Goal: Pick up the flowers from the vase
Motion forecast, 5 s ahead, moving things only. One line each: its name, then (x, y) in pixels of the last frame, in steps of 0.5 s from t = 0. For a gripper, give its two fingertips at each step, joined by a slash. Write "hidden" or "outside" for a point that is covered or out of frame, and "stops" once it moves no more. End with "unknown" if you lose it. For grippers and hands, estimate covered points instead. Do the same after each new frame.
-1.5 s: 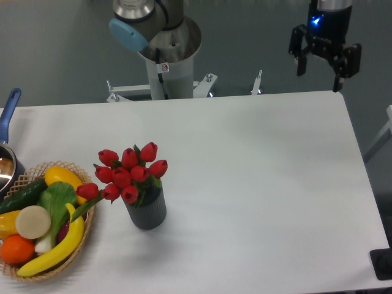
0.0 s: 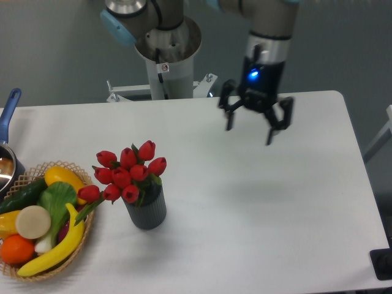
red tulip bouquet: (125, 178) (125, 178) (125, 178) (125, 178) (125, 178) (126, 180) (122, 178) (115, 167) (106, 149) (128, 130) (176, 113)
gripper: (269, 143)/(232, 130) (199, 159)/(168, 138) (169, 166)/(141, 141) (159, 184)/(133, 157) (154, 196)/(129, 167) (143, 195)/(128, 176) (140, 192)/(130, 179) (135, 181)/(123, 167) (126, 166)/(112, 151) (121, 142)/(105, 127) (179, 127)/(158, 115)

